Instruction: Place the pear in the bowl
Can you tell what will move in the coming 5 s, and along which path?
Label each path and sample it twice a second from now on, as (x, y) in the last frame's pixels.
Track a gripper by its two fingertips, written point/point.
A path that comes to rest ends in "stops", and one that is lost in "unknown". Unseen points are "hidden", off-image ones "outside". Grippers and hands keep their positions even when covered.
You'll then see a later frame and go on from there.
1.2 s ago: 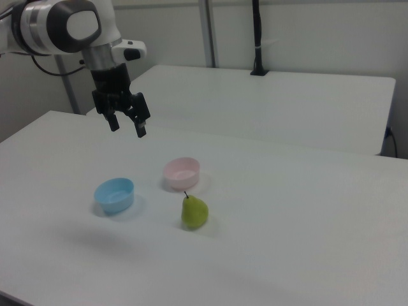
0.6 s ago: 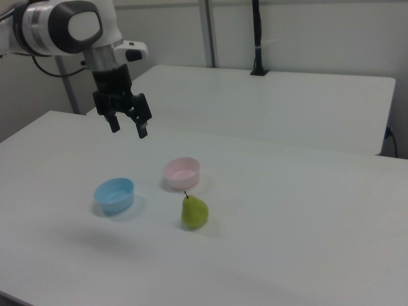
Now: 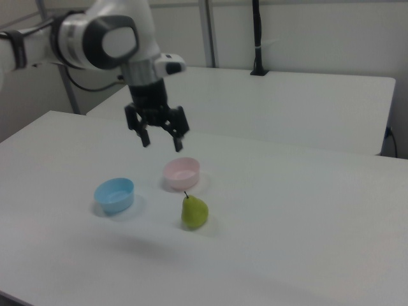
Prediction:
green pear: (194, 212) (194, 212) (193, 212) (192, 210) (190, 200) (184, 175) (178, 151) (180, 155) (182, 163) (183, 166) (183, 167)
gripper: (179, 149)/(150, 146) (205, 188)/(176, 183) (207, 206)/(179, 200) (203, 211)/(185, 208) (202, 200)/(183, 197) (202, 164)/(184, 161) (186, 150)/(171, 146) (189, 159)/(175, 154) (189, 163)/(176, 159) (189, 167)/(174, 162) (190, 156)/(169, 150)

